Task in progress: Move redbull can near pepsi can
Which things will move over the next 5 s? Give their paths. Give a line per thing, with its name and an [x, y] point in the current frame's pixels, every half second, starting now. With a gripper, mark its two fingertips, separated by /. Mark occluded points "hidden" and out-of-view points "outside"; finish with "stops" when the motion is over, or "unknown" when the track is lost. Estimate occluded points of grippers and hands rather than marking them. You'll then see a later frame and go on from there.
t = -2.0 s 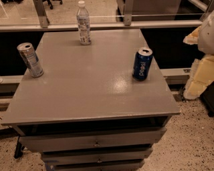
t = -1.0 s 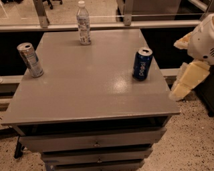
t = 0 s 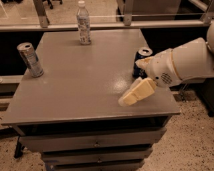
robot gripper: [121, 103]/[137, 62] [95, 100]/[114, 64] [79, 97]/[100, 62] [67, 94]/[90, 59] [53, 93]/[76, 59] [42, 89]/[65, 56] [30, 82]/[55, 51] [21, 79]/[46, 48] [16, 77]/[39, 46] [15, 76]/[36, 49] [18, 71]/[32, 54]

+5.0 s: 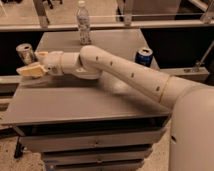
silver Red Bull can: [29, 61] [31, 63] [36, 62] [55, 62] [81, 63] [110, 66] [122, 67] [122, 67] [129, 66] [139, 66] [150, 65]
robot gripper: [18, 71]/[32, 54] [24, 68]/[34, 56] [30, 68]/[40, 55] [48, 68]/[59, 55] [74, 69]/[85, 56] [102, 72]/[115, 59] [114, 73]/[127, 60] [114, 72]/[128, 61] [120, 71]/[135, 61] [130, 69]/[146, 61] [141, 67]/[157, 62]

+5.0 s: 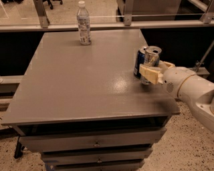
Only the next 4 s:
silver Red Bull can: [150, 65] [155, 64] [156, 64] [151, 65] [150, 65] [152, 66] [154, 67] stops
blue Pepsi can: [143, 62] [143, 62] [142, 61] [139, 60] stops
robot gripper: [141, 67]/[157, 62] [146, 66]/[162, 61] [146, 66]/[163, 61] [142, 66]/[157, 61] [141, 67]/[157, 62] [143, 68]/[160, 63] [144, 69]/[162, 64] [140, 76]/[171, 63] [146, 80]/[182, 62]

